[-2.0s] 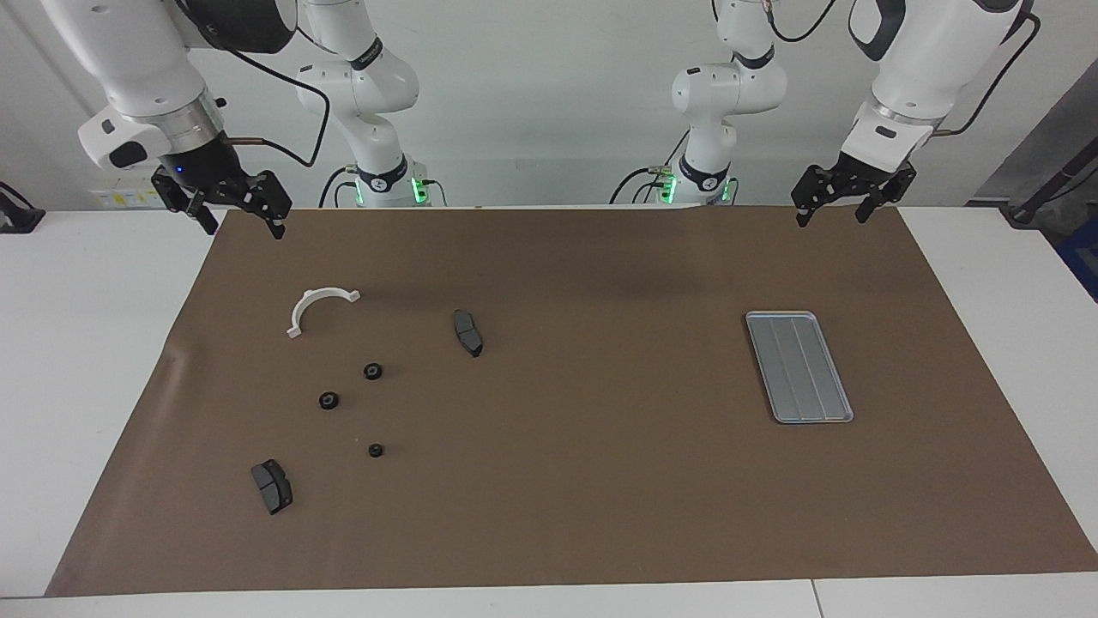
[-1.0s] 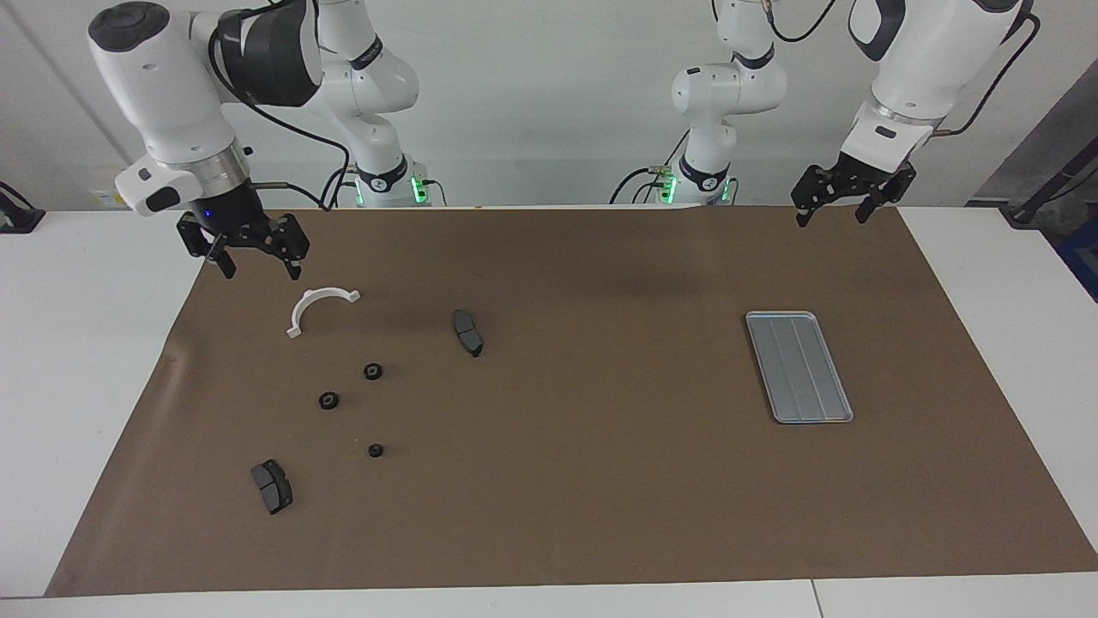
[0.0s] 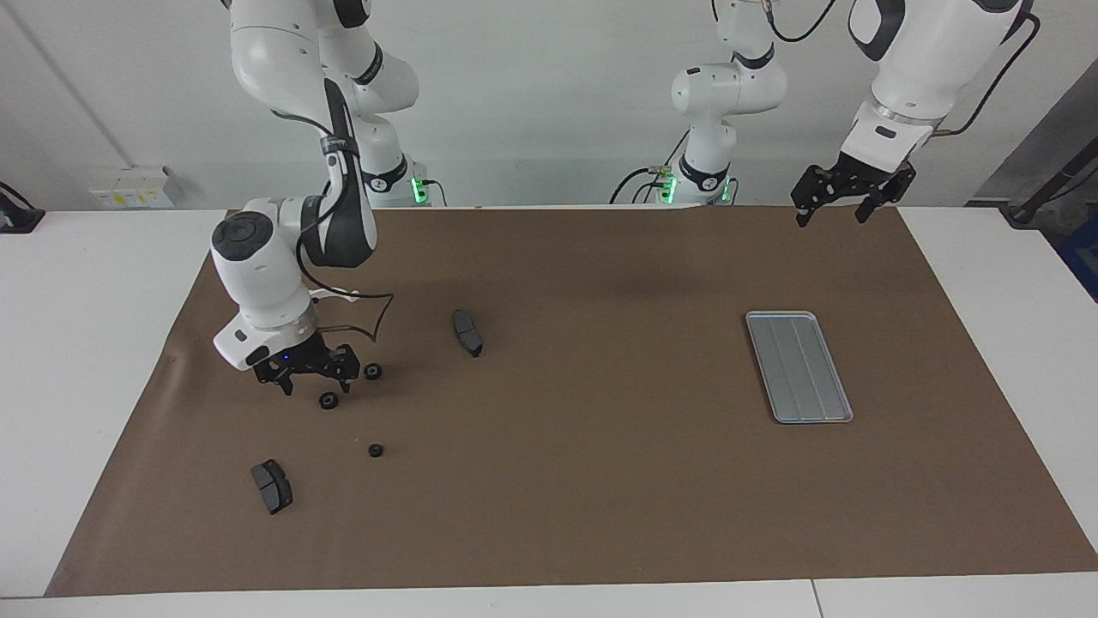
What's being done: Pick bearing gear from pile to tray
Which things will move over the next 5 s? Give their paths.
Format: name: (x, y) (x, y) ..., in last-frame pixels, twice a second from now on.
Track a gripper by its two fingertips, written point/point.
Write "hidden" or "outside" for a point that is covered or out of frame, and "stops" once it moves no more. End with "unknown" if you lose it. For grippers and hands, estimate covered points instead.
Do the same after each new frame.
black bearing gear: (328, 400) (328, 400) (328, 400) (328, 400) (327, 400) (331, 399) (371, 375) (507, 353) (587, 352) (604, 352) (609, 355)
robot's left gripper: (805, 221)/(860, 217) (805, 221)/(860, 217) (805, 221)/(860, 217) (805, 221)/(860, 217) (805, 221)/(860, 217) (805, 221)/(860, 217) (817, 222)/(871, 216) (834, 223)/(886, 215) (833, 222)/(885, 214) (831, 222)/(882, 214) (825, 231)/(874, 220)
robot's right gripper: (291, 392)/(344, 389) (299, 404)/(350, 402) (304, 398)/(346, 397) (308, 398)/(343, 397) (315, 398)/(339, 398) (318, 400)/(336, 399) (363, 369)/(382, 371) (498, 350)/(516, 351) (582, 351)/(598, 352) (605, 352)/(621, 353) (595, 352)/(626, 354)

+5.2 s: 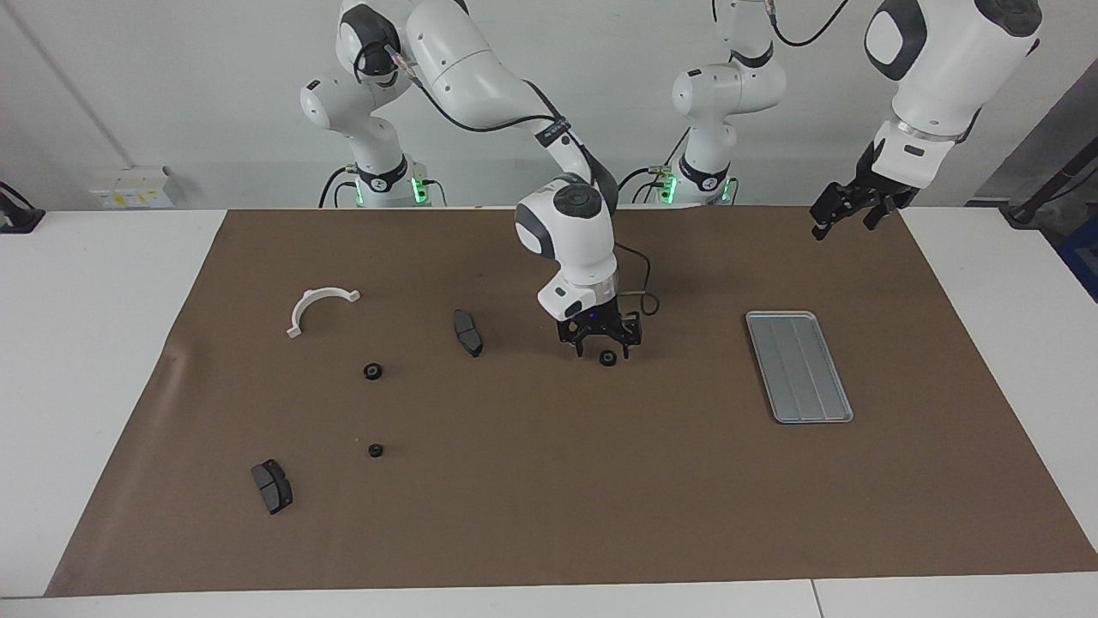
black bearing gear: (607, 357) (607, 357) (607, 357) (607, 357) (607, 357) (607, 357) (607, 357) (607, 357) (607, 358) (619, 362) (672, 369)
robot's left gripper: (821, 235)/(869, 225) (752, 282)/(795, 267) (695, 326)/(738, 311) (626, 359)/(668, 345) (594, 364)/(635, 350) (583, 358)/(621, 345) (587, 358)/(618, 347) (591, 360)/(615, 351) (597, 360)/(612, 355) (601, 363)/(615, 357) (663, 370)/(678, 364)
robot's right gripper: (582, 356)/(624, 358) (468, 362)/(520, 366) (372, 381)/(423, 375) (345, 378)/(393, 367) (355, 371)/(391, 362) (354, 376)/(390, 368) (358, 374)/(388, 367) (366, 373)/(383, 370) (361, 371)/(379, 368) (352, 370)/(371, 369) (382, 373)/(401, 374)

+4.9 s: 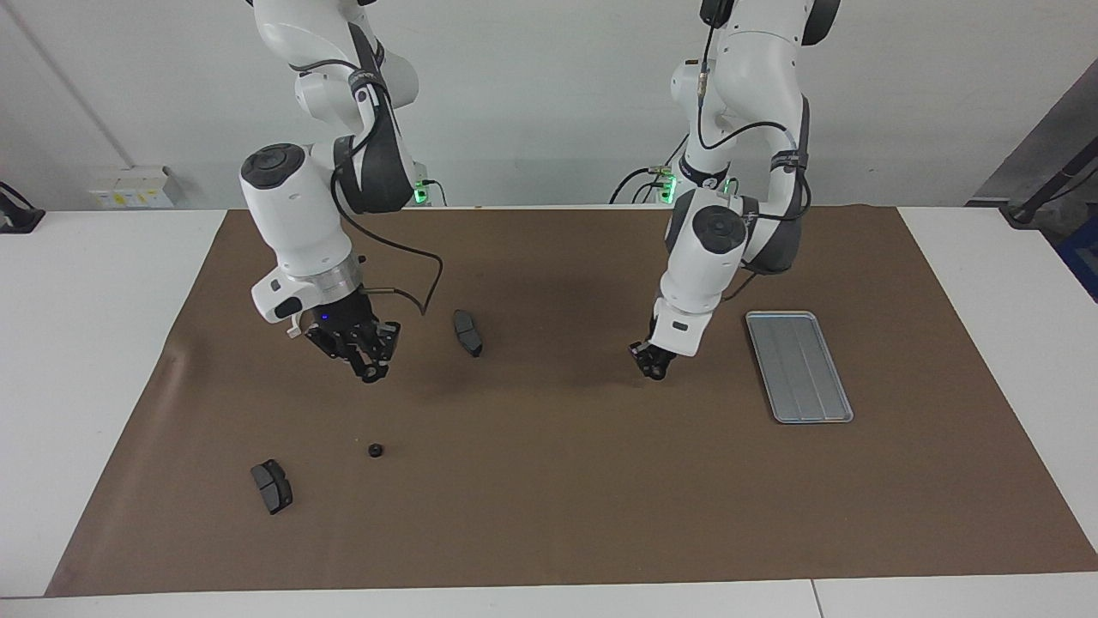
black bearing gear: (655, 373) (718, 365) (759, 366) (770, 369) stops
black bearing gear: (371, 374) (459, 385) (532, 396) (574, 388) (609, 380) stops
robot's left gripper: (645, 373)/(660, 367) (711, 362)/(728, 359) (762, 363)/(780, 363) (776, 364)/(792, 365) (769, 364)/(797, 365) (765, 363)/(812, 365) (710, 367)/(754, 362) (657, 377)/(697, 366) (616, 379)/(654, 365) (601, 378)/(638, 365) (598, 385)/(633, 372)
robot's right gripper: (362, 372)/(381, 373) (461, 384)/(479, 385) (544, 395)/(561, 397) (590, 385)/(608, 387) (604, 377)/(621, 379) (575, 382)/(619, 384) (476, 393)/(529, 397) (341, 422)/(397, 420) (343, 444)/(396, 442) (360, 451)/(398, 449) (369, 452)/(391, 451)

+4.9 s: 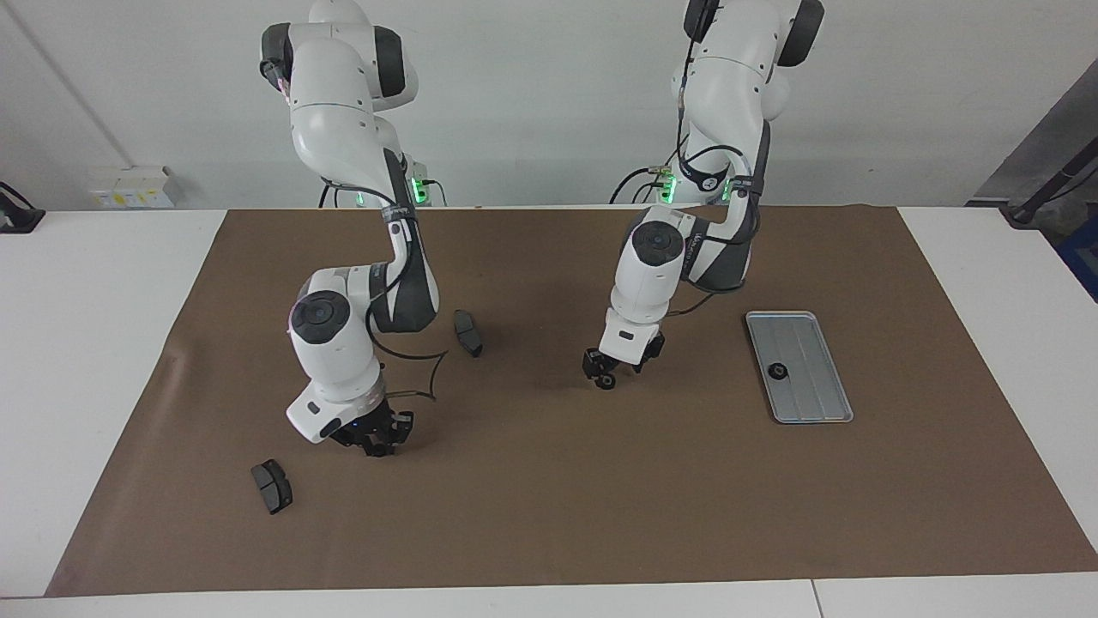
black bearing gear: (606, 381) (606, 381) (606, 381) (606, 381) (602, 383) (609, 387) (666, 401) (746, 382) (800, 375) stops
small black bearing gear: (376, 450) (376, 450) (378, 450) (378, 445) (379, 436) (409, 419) (488, 394) (589, 377) (607, 377) stops
robot's left gripper: (599, 383)/(634, 371) (596, 387)/(630, 375) (586, 388)/(620, 376) (590, 390)/(616, 381) (596, 390)/(614, 384) (602, 392)/(617, 386) (662, 406)/(677, 399) (742, 386)/(759, 383) (802, 375)/(819, 375) (798, 377)/(816, 379) (787, 377)/(833, 380)
robot's right gripper: (370, 452)/(391, 451) (369, 451)/(391, 450) (374, 451)/(388, 450) (372, 447)/(385, 447) (369, 438)/(382, 437) (402, 417)/(415, 417) (481, 393)/(494, 395) (586, 378)/(597, 380) (595, 377)/(616, 380) (550, 391)/(596, 398) (404, 414)/(458, 420)

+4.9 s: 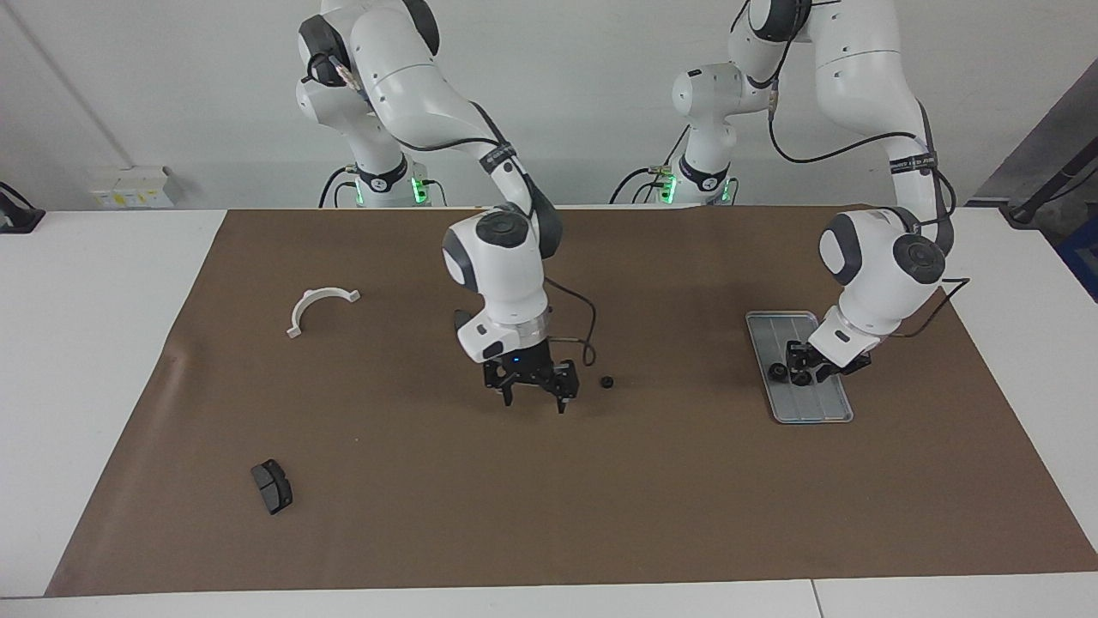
small black bearing gear: (606, 381) (606, 381) (606, 381) (606, 381) (606, 381) (606, 381) (606, 381) (606, 381) (606, 381) (607, 381) (738, 396)
robot's left gripper: (791, 376)/(831, 379) (717, 385)/(763, 384) (633, 370)/(676, 369) (609, 377)/(647, 378) (595, 379)/(629, 381) (592, 382)/(622, 384) (594, 382)/(617, 383) (597, 382)/(613, 384) (600, 383)/(612, 383) (636, 398)/(648, 398) (742, 397)/(754, 398)
robot's right gripper: (437, 414)/(489, 419) (344, 383)/(399, 393) (278, 334)/(337, 344) (211, 268)/(274, 276) (205, 224)/(267, 231) stops

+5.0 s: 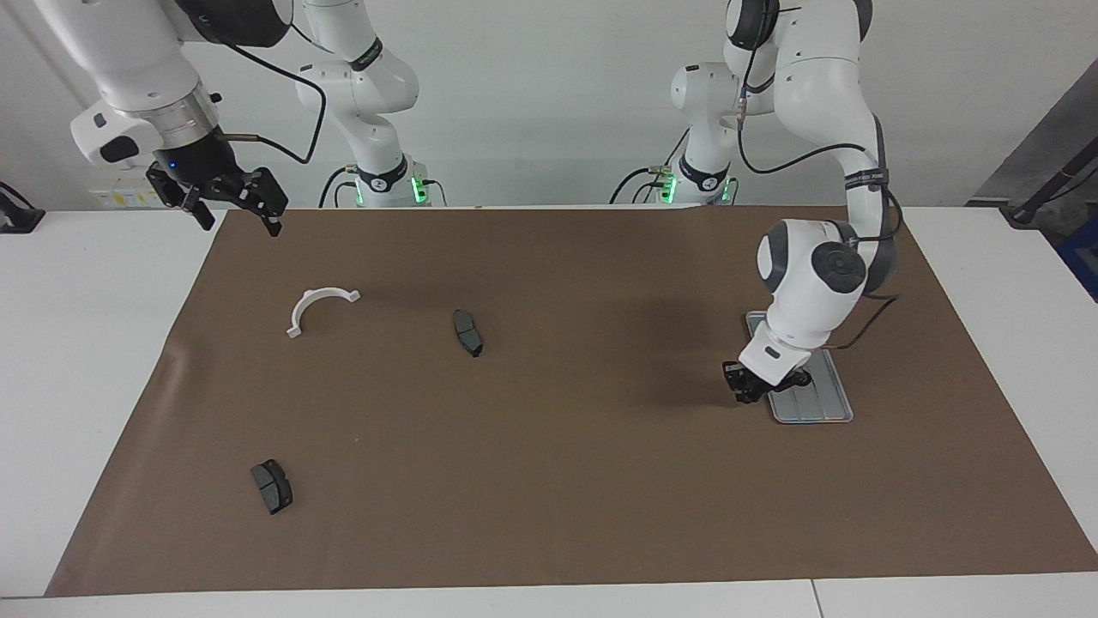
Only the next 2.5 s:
small black bearing gear: (745, 397) (786, 374) (797, 347) stops
robot's left gripper: (746, 395)/(758, 396) (798, 359)/(810, 362) (793, 345)/(808, 348) (795, 323)/(843, 333) (821, 274)/(877, 281) (833, 234)/(892, 237)

